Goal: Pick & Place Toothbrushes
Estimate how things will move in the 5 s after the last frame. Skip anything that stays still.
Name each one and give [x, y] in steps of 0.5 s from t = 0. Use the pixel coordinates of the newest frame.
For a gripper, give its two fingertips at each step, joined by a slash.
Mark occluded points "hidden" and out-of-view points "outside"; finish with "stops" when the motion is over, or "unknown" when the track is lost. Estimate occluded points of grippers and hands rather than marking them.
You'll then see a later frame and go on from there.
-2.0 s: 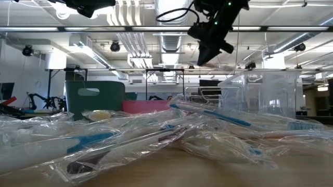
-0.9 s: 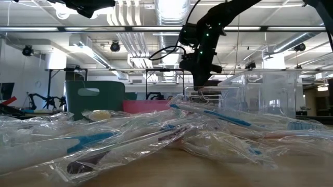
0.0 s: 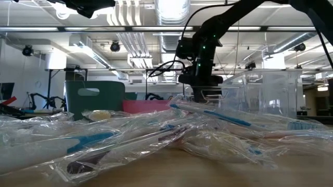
robot's left gripper: [114, 3]/[112, 0] [114, 3]/[112, 0] [114, 3]/[112, 0] [114, 3]/[112, 0] [114, 3]/[112, 0] [114, 3]/[112, 0] [114, 4]/[112, 0] [128, 17]/[125, 15] [147, 33]/[145, 33] [148, 42]/[145, 42] [158, 62]/[154, 63]
robot's right gripper: [197, 102]/[200, 102] [201, 90]/[206, 90] [197, 52]/[201, 54] [200, 27]/[201, 28] [226, 14]/[226, 15] outside outside outside outside/[239, 0] [244, 3]/[243, 9] [260, 25]/[258, 29]

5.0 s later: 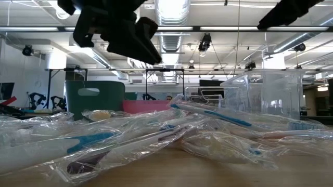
wrapped blue and white toothbrush: [241, 118] [241, 118] [241, 118] [241, 118] [241, 118] [241, 118] [243, 118] [244, 110] [242, 23] hidden hidden
robot's left gripper: [158, 62]/[154, 63] [186, 69]/[176, 72] [191, 77]/[178, 82] [192, 83]/[180, 89] [197, 79]/[187, 84] [199, 103]/[189, 110] [197, 107]/[191, 111] [195, 101]/[191, 103] [197, 20]/[196, 19] outside outside
robot's right gripper: [260, 25]/[258, 29] [262, 41]/[259, 43] [255, 33]/[252, 36] [266, 7]/[254, 20] [269, 15]/[257, 26] [268, 16]/[258, 25] [268, 21]/[259, 29] [267, 23]/[260, 29] [268, 23]/[259, 30] stops

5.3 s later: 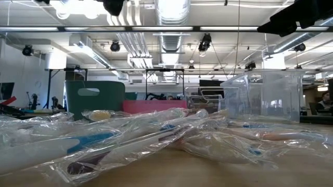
wrapped blue and white toothbrush: hidden [117, 4] hidden hidden hidden hidden hidden [119, 1] [120, 1] [121, 1] [124, 1]
robot's right gripper: [270, 21]/[258, 31] [269, 22]/[258, 30] [264, 16]/[257, 29] outside outside/[197, 6] outside outside outside outside outside outside

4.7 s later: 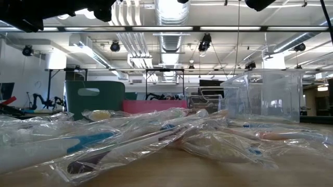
wrapped blue and white toothbrush: [121, 1] [125, 1] [127, 2] [127, 2] [127, 2] [129, 4] [153, 4] [182, 10] [203, 36] [208, 50] [199, 35]
robot's left gripper: outside outside outside outside outside outside [135, 3]/outside [148, 8]/outside [149, 27]/[144, 21] [153, 41]/[155, 35] [161, 33]/[162, 27]
robot's right gripper: outside outside outside outside outside outside outside outside [198, 34]/[198, 35] [203, 48]/[203, 48] [195, 33]/[195, 33]

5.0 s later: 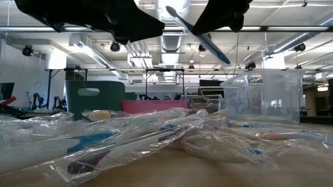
wrapped blue and white toothbrush: [199, 35] [219, 54] [218, 56] [223, 54] [224, 50] [225, 47] [191, 59] [165, 40] [157, 50] [158, 74] [157, 90]
robot's left gripper: [161, 33]/[162, 27] [158, 26]/[153, 34] [184, 34]/[176, 50] [200, 40]/[191, 58] [198, 41]/[195, 49] [194, 47]/[194, 48] [168, 58]/[167, 59] [146, 46]/[145, 47] [145, 67]/[144, 67] [148, 84]/[147, 85] [150, 91]/[149, 91]
robot's right gripper: [195, 33]/[195, 33] [211, 52]/[212, 53] [211, 54]/[211, 54] [217, 53]/[217, 53] [214, 47]/[214, 47] [212, 46]/[213, 47] [226, 54]/[227, 61] [248, 69]/[249, 72] [253, 61]/[254, 62] [260, 50]/[260, 51] [266, 55]/[267, 56]

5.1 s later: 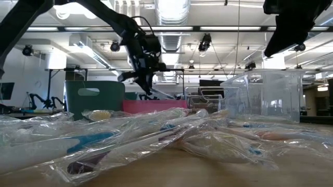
robot's left gripper: [149, 94]/[148, 94] [149, 106]/[148, 106] [152, 102]/[147, 103] [154, 79]/[150, 81] [152, 49]/[149, 51] [138, 29]/[136, 29] [120, 25]/[118, 24] [94, 25]/[91, 25] [41, 54]/[36, 54] [41, 84]/[36, 85] [48, 84]/[37, 86]
robot's right gripper: [266, 54]/[266, 56] [263, 52]/[264, 54] [263, 52]/[264, 53] [259, 48]/[261, 51] [259, 47]/[261, 51] [257, 45]/[260, 50] [252, 40]/[255, 46] [252, 38]/[254, 42] stops

